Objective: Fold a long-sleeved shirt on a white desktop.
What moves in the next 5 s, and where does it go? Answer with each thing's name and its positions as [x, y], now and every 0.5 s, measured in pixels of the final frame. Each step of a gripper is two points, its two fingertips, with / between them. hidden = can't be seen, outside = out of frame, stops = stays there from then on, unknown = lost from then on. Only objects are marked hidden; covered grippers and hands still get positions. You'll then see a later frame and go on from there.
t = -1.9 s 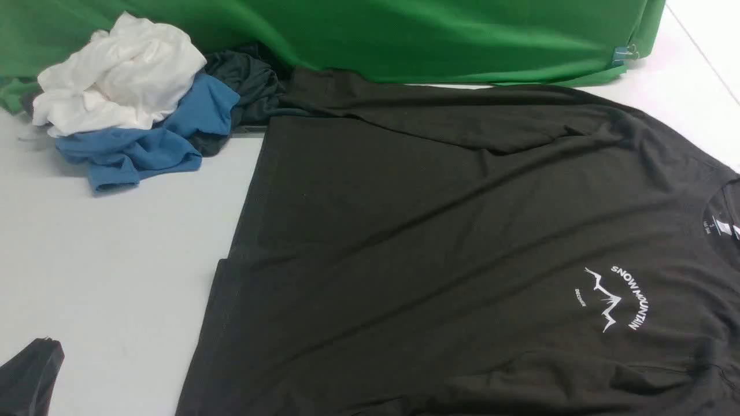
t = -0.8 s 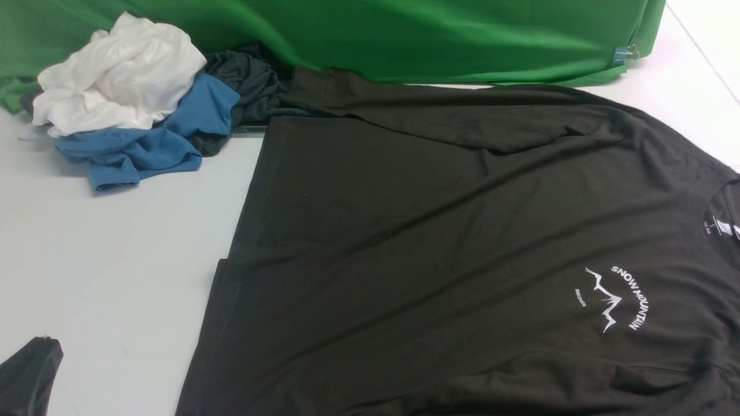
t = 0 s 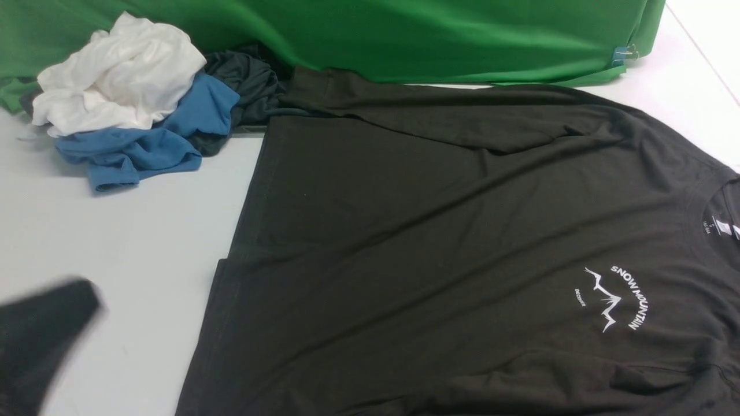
robot's left gripper: [85, 297]/[88, 297] outside outside outside outside outside outside outside outside outside [266, 360]/[267, 363]
robot's right gripper: outside outside outside outside [719, 198]/[734, 194] [696, 233]/[713, 225] outside outside outside outside [597, 377]/[599, 373]

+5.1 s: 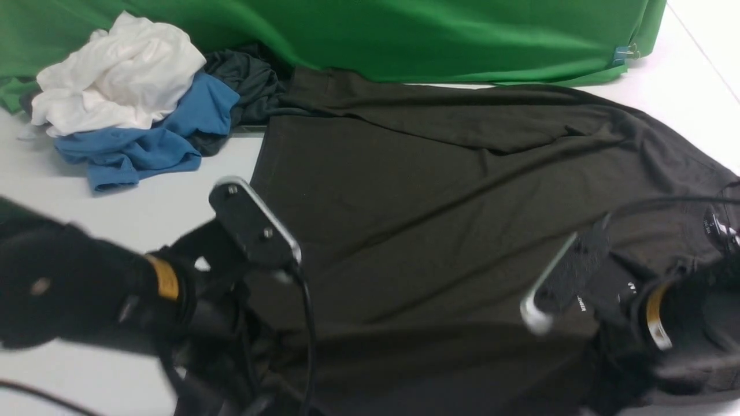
robot's left gripper: [266, 346]/[268, 348] [276, 292]/[277, 294] [275, 246]/[287, 264] [278, 290]/[280, 291] [251, 390]/[252, 392] [253, 386]/[254, 387] [244, 394]/[245, 395] [240, 401]/[241, 402] outside outside outside
robot's right gripper: [596, 359]/[598, 356] [569, 303]/[571, 301] [551, 298]/[568, 276] [596, 289]/[614, 277] [578, 392]/[614, 382] [559, 378]/[589, 370] outside outside outside/[722, 400] outside/[699, 414] [707, 362]/[710, 360]

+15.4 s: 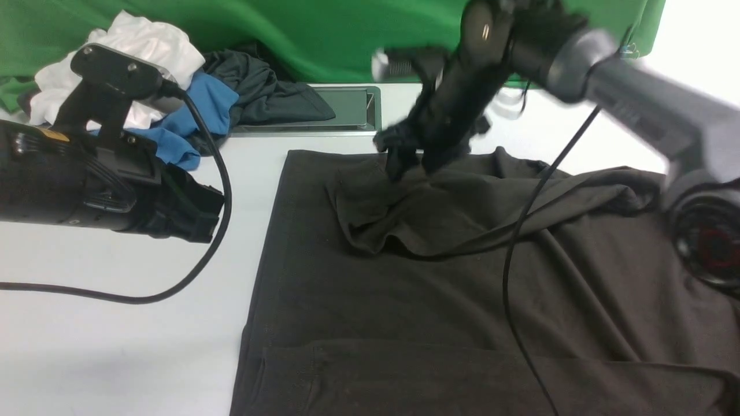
robot's right gripper: [388, 172]/[422, 168] [369, 181]/[402, 180] [373, 192]/[377, 192] [307, 208]/[309, 208] [255, 225]/[277, 225] [474, 175]/[487, 167] [558, 155]/[597, 170] [540, 174]/[563, 186] [534, 186]/[566, 202] [548, 174]/[562, 181] [604, 148]/[607, 149]

